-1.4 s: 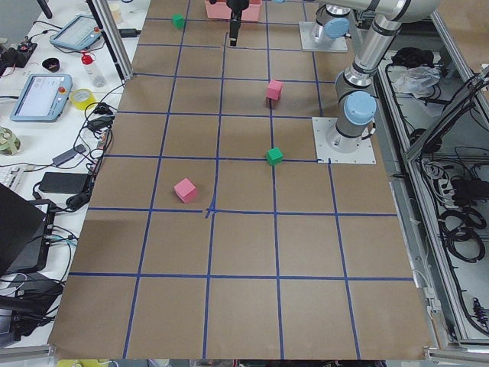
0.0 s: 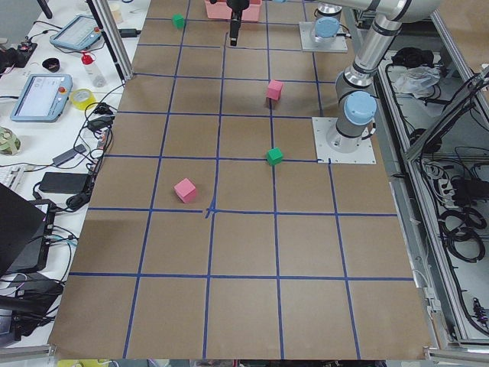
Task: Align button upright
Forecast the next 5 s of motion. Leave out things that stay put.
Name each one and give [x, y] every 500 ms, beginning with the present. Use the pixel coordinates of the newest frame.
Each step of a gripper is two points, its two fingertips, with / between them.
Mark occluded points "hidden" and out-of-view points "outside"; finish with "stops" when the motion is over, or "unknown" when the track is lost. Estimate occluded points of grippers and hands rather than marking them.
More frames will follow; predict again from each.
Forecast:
robot's right gripper: outside outside outside outside [224, 2]/outside [225, 4]/outside [225, 4]/outside [226, 4]/outside [226, 5]/outside stops

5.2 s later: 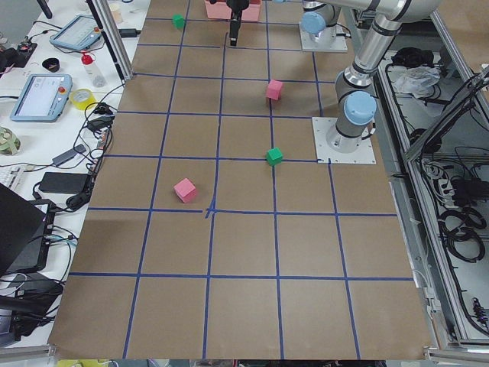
yellow-capped push button: hidden hidden hidden hidden hidden hidden hidden [206, 14] [209, 32] [212, 51] [216, 68]
robot's right gripper: [228, 9]/[230, 1] [229, 11]/[230, 4] [229, 11]/[231, 5] [230, 7]/[230, 4] outside outside outside [205, 21]/[207, 17] [209, 49]/[210, 44] [212, 64]/[212, 59] [215, 73]/[216, 68]

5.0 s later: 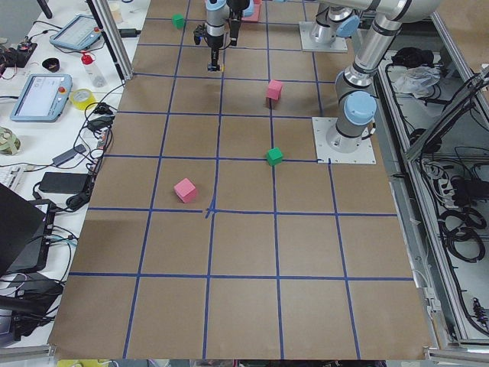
yellow-capped push button: [215, 68] [217, 71] [219, 75] [221, 78] stops
robot's right gripper: [215, 73]/[216, 68] [218, 78]/[219, 73] [219, 81]/[220, 76] [220, 82]/[221, 77] [222, 82]/[222, 76] [221, 74]/[222, 63] [217, 33]/[219, 23] outside outside stops

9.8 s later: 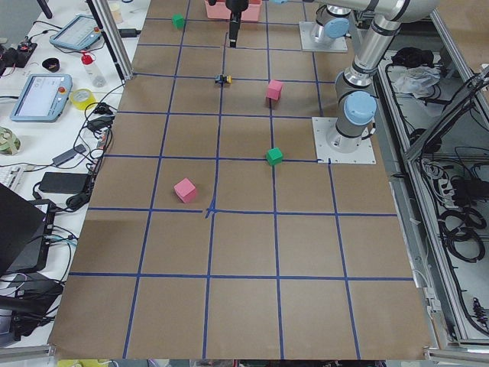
robot's left gripper: [230, 48]/[233, 33] [226, 49]/[229, 34] [225, 52]/[228, 37] [221, 57]/[225, 43] [221, 61]/[223, 46] [219, 61]/[220, 46] [216, 69]/[217, 54] [221, 77]/[220, 64] [222, 84]/[221, 72] [223, 88]/[224, 77] [225, 88]/[225, 80]

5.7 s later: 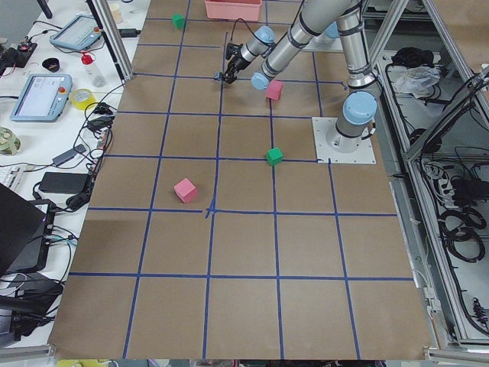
robot's left gripper: [223, 82]/[223, 78] [217, 76]/[218, 71] [222, 72]/[221, 67] [226, 68]/[222, 63] [225, 64]/[220, 62] [225, 69]/[220, 66] [225, 71]/[220, 68] [228, 70]/[214, 64] [222, 59]/[206, 50] [228, 43]/[215, 27] [235, 43]/[232, 27]

